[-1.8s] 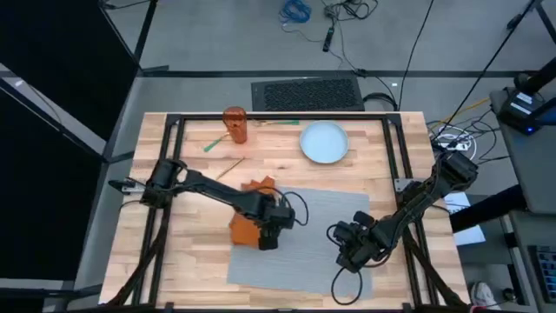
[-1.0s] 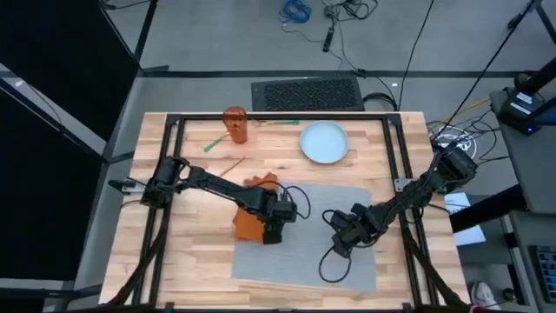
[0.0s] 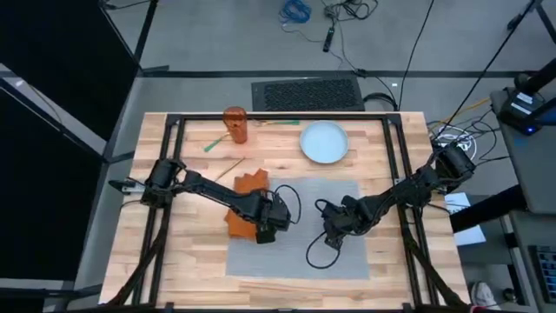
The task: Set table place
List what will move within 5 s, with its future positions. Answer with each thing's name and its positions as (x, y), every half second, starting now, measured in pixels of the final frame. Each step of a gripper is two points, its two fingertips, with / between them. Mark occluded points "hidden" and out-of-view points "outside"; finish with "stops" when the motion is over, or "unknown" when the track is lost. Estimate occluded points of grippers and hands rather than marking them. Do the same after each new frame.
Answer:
left gripper: (259, 215)/(260, 210) (255, 212)/(255, 208) (253, 208)/(253, 204) (253, 206)/(251, 201) (249, 198)/(244, 193) (248, 185)/(240, 178) (259, 178)/(253, 159) (268, 163)/(263, 148) (270, 159)/(265, 146) (271, 158)/(266, 145) (260, 159)/(252, 146)
right gripper: (334, 224)/(343, 213) (332, 226)/(340, 214) (331, 227)/(340, 215) (331, 227)/(340, 216) (324, 225)/(332, 213) (313, 217)/(319, 204) (295, 206)/(298, 195) (286, 204)/(289, 193) (284, 204)/(286, 193) (282, 204)/(284, 192) (293, 193)/(296, 182)

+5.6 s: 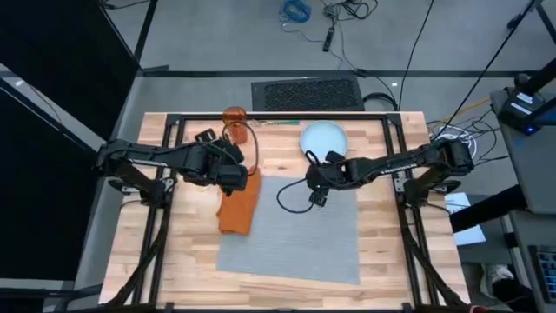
light blue plate: (324, 142) (324, 142) (324, 142) (324, 141) (323, 139) (322, 138) (322, 145) (317, 157) (304, 187) (298, 210) (294, 221)
right gripper: (309, 177)/(314, 168) (314, 172)/(318, 162) (319, 166)/(322, 156) (321, 162)/(323, 154) (321, 160)/(322, 155) (320, 160)/(321, 156) (319, 168)/(320, 164) (316, 180)/(317, 176) (307, 211)/(307, 207) (303, 235)/(302, 231) (299, 247)/(298, 242)

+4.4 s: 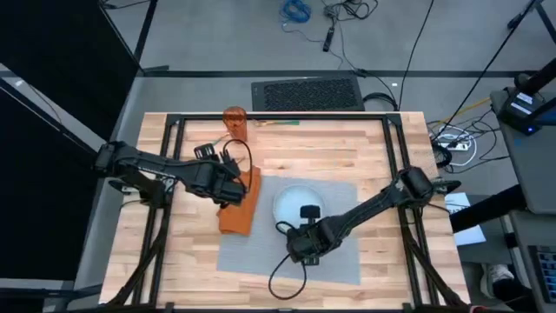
light blue plate: (299, 208) (295, 219) (293, 226) stops
left gripper: (235, 159)/(226, 150) (234, 161)/(226, 152) (234, 163)/(226, 153) (234, 163)/(226, 153) (238, 176)/(231, 173) (242, 189)/(235, 192) (248, 204)/(241, 206) (261, 223)/(254, 225) (262, 235)/(252, 232) (265, 239)/(255, 233) (263, 241)/(254, 234)
right gripper: (303, 233)/(302, 229) (300, 244)/(299, 240) (299, 253)/(298, 247) (301, 256)/(299, 249) (306, 250)/(307, 240) (311, 244)/(314, 230) (324, 232)/(333, 218) (330, 229)/(343, 214) (332, 226)/(346, 213) (333, 223)/(346, 210) (335, 219)/(345, 208)

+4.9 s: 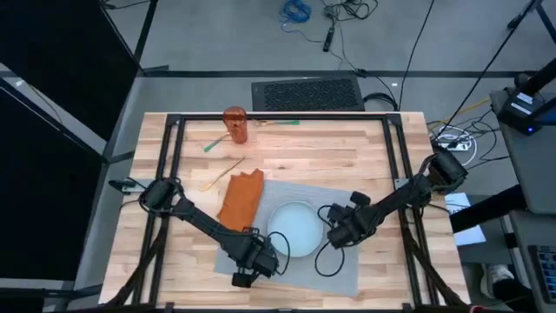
left gripper: (263, 241)/(255, 234) (262, 242)/(254, 235) (262, 243)/(253, 236) (261, 242)/(254, 236) (261, 241)/(254, 236) (260, 239)/(252, 235) (259, 238)/(251, 235) (259, 237)/(251, 234) (260, 225)/(250, 223) (251, 186)/(241, 183) (237, 154)/(226, 143)
right gripper: (335, 220)/(346, 209) (335, 215)/(344, 207) (335, 211)/(341, 204) (332, 203)/(337, 198) (332, 200)/(337, 195) (331, 199)/(337, 193) (331, 198)/(336, 193) (331, 197)/(336, 192) (328, 196)/(333, 190) (317, 194)/(322, 186) (306, 194)/(310, 185)

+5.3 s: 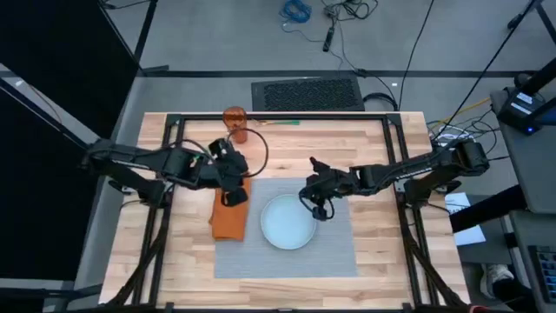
left gripper: (240, 151)/(228, 140) (253, 146)/(241, 134) (257, 135)/(243, 124) (257, 124)/(241, 114) (247, 114)/(228, 108) (246, 114)/(227, 109) (246, 115)/(225, 111) (247, 116)/(225, 113) stops

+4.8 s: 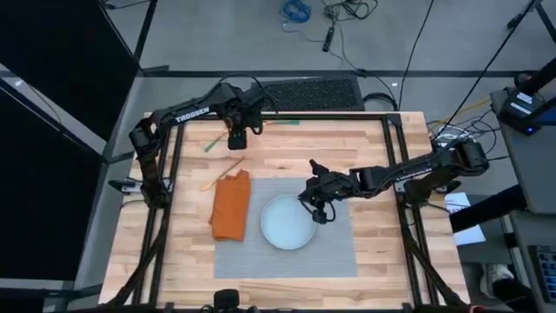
left gripper: (246, 122)/(226, 118) (245, 118)/(225, 115) (246, 121)/(226, 117) (245, 120)/(225, 117) (244, 116)/(224, 115) (243, 113)/(222, 114) (242, 111)/(223, 112) (241, 112)/(223, 112) stops

